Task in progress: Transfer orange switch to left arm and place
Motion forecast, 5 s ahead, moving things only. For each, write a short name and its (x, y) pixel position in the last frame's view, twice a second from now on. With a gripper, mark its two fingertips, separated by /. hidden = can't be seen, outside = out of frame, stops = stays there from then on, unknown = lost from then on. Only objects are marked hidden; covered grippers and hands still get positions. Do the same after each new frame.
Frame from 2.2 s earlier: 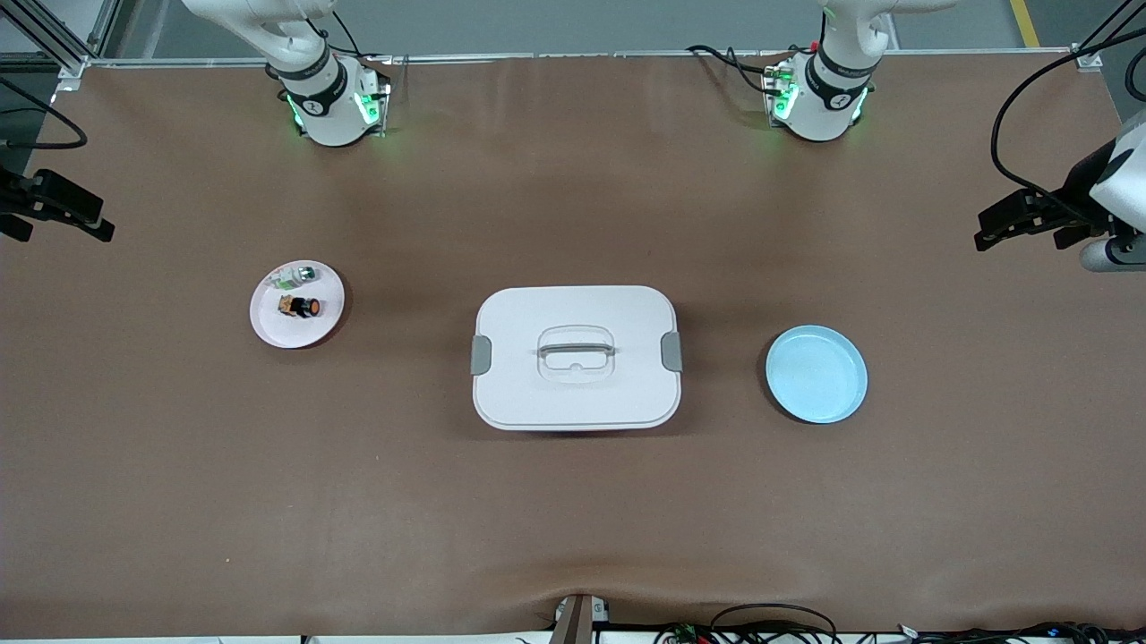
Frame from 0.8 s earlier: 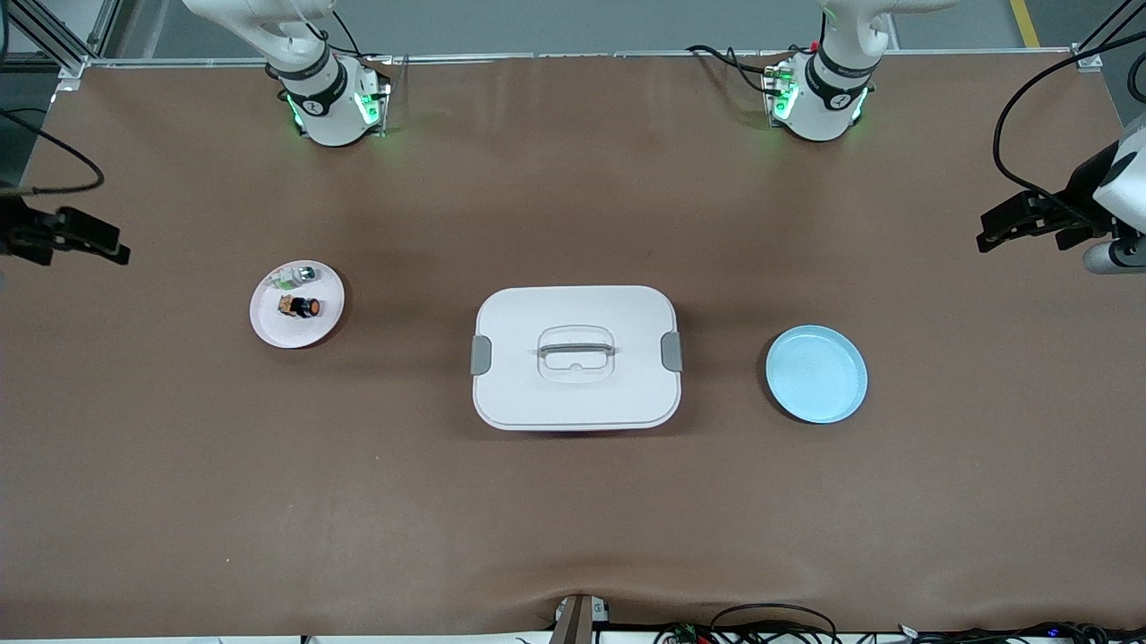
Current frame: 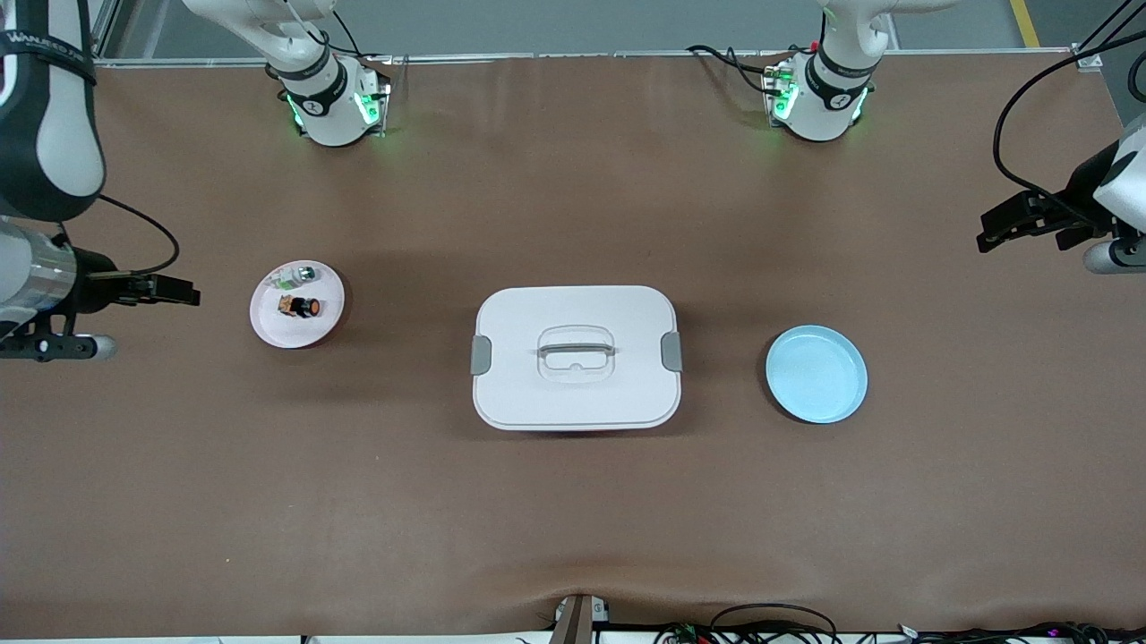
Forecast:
orange and black switch: (299, 306) (299, 306) (299, 306) (299, 306) (299, 306) (299, 306) (299, 306) (299, 306) (301, 305) (318, 304) (370, 302)
robot's left gripper: (982, 247)/(1055, 244) (982, 246)/(1055, 244) (982, 247)/(1055, 244) (982, 247)/(1055, 244) (982, 246)/(1055, 244) (979, 246)/(1052, 245) (956, 244)/(1024, 246) (953, 256)/(986, 260) (937, 256)/(947, 264) (810, 268)/(831, 276) (671, 291)/(704, 299)
robot's right gripper: (135, 298)/(194, 297) (191, 286)/(241, 292) (234, 288)/(278, 296) (254, 297)/(293, 309) (276, 301)/(315, 312) (280, 301)/(318, 312) (284, 301)/(322, 309) (289, 303)/(319, 308) (296, 299)/(324, 307) (303, 293)/(330, 307) (355, 290)/(380, 312)

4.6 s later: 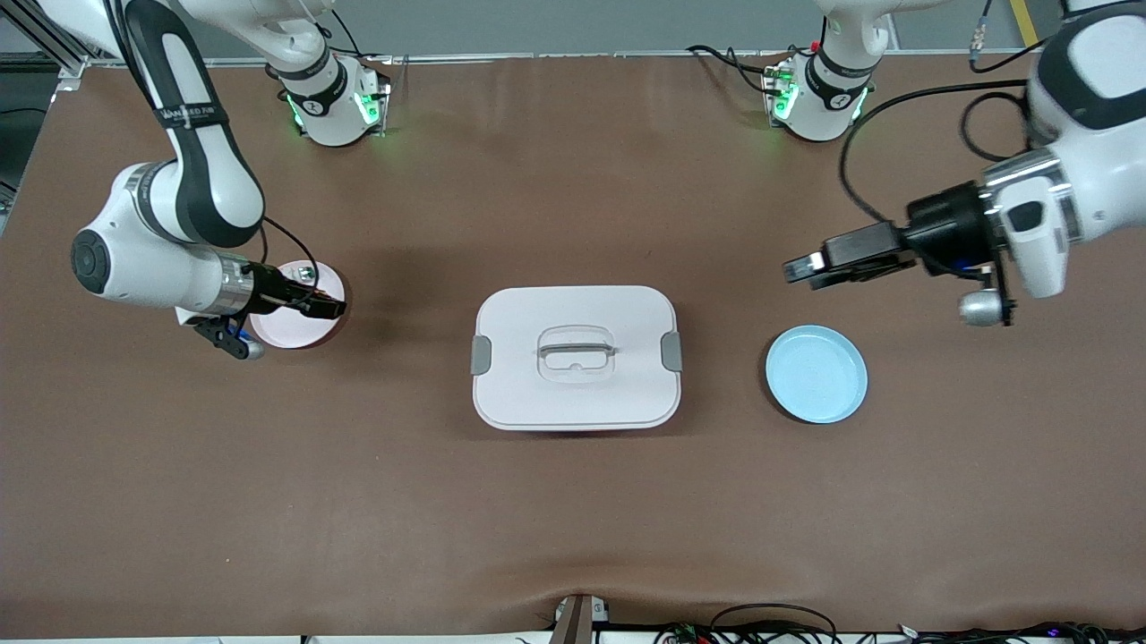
orange and black switch: (324, 304) (380, 301) (433, 306) (478, 315) (506, 327) (534, 328) (557, 323) (569, 320) stops
robot's left gripper: (788, 274)/(810, 281) (647, 294)/(683, 303) (564, 289)/(606, 306) (537, 291)/(582, 309) (535, 314)/(579, 327) (527, 314)/(569, 325) (530, 321)/(572, 331) (532, 327)/(573, 336) (534, 328)/(575, 337) (536, 331)/(569, 339) (539, 334)/(555, 337)
robot's right gripper: (312, 292)/(339, 307) (372, 287)/(395, 311) (445, 272)/(465, 304) (481, 298)/(497, 335) (508, 310)/(521, 352) (541, 309)/(553, 351) (553, 307)/(565, 350) (562, 301)/(574, 344) stops

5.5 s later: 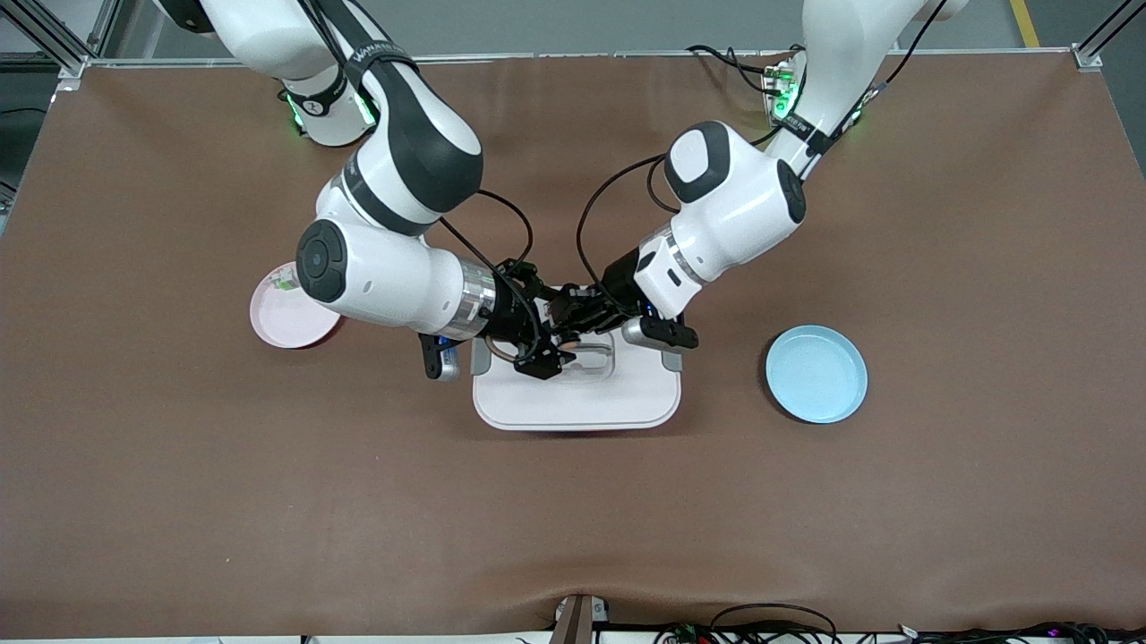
orange and black switch: (573, 318) (611, 313) (649, 307) (719, 294) (841, 281) (936, 281) (954, 288) (916, 292) (879, 296) (857, 310) (839, 330)
robot's left gripper: (541, 333)/(557, 337) (550, 330)/(566, 334) (604, 313)/(622, 321) (707, 287)/(730, 293) (830, 283)/(854, 284) (929, 300)/(951, 295) (946, 314)/(959, 298) (915, 323)/(916, 304) (883, 315)/(882, 296) (863, 325)/(862, 307) (842, 341)/(842, 323)
robot's right gripper: (556, 298)/(571, 356) (522, 304)/(545, 358) (444, 305)/(487, 344) (362, 293)/(419, 314) (261, 259)/(324, 264) (174, 227)/(236, 227) (107, 221)/(173, 225) (42, 217)/(119, 222) (19, 213)/(97, 217) (42, 212)/(113, 216) (47, 204)/(118, 212)

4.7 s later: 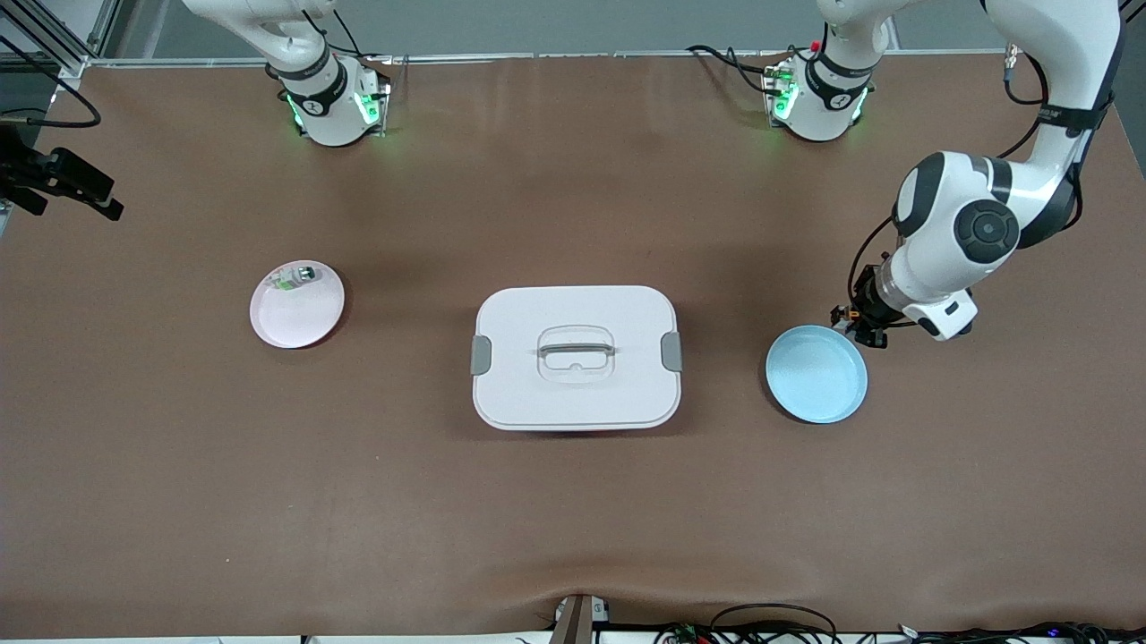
orange and black switch: (847, 320) (831, 340) (820, 354) (817, 358) stops
robot's left gripper: (852, 332)/(851, 315) (834, 352)/(833, 335) (824, 367)/(823, 350) (821, 370)/(821, 354) (819, 374)/(819, 357) (823, 383)/(824, 349) (834, 402)/(830, 356) (843, 414)/(835, 367) (852, 428)/(846, 381) (838, 425)/(861, 390) (832, 399)/(873, 387)
robot's right gripper: (46, 209)/(117, 214) (34, 208)/(106, 216) (25, 240)/(99, 249) (22, 245)/(97, 254) (20, 245)/(96, 255) (21, 245)/(96, 255) (22, 247)/(97, 257) (26, 253)/(100, 263) (29, 255)/(103, 265) (21, 250)/(96, 260) (39, 242)/(110, 251)

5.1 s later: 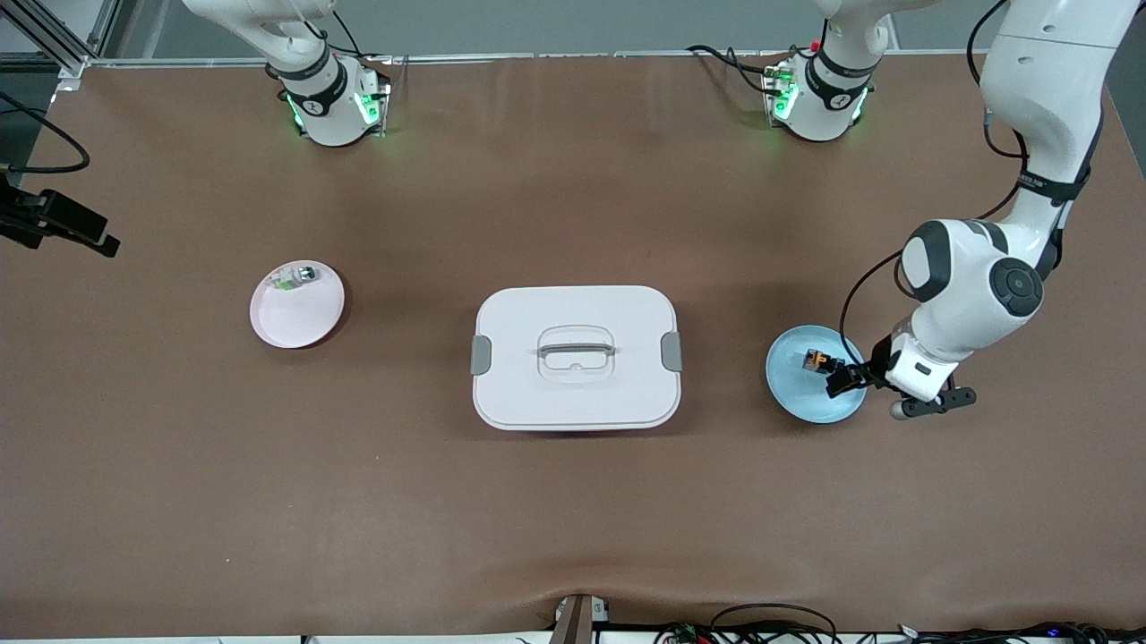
robot's left gripper: (832, 395)/(875, 386) (846, 382)/(896, 382) (886, 351)/(940, 353) (893, 323)/(949, 325) (930, 287)/(993, 291) (960, 248)/(1030, 251) (957, 247)/(1026, 250) (952, 260)/(1021, 263) (953, 262)/(1023, 265) (968, 266)/(1039, 269) (985, 248)/(1059, 250)
robot's right gripper: (42, 242)/(113, 250) (59, 243)/(130, 249) (75, 250)/(147, 254) (35, 254)/(108, 257) (32, 253)/(105, 256) (41, 255)/(114, 256) stops

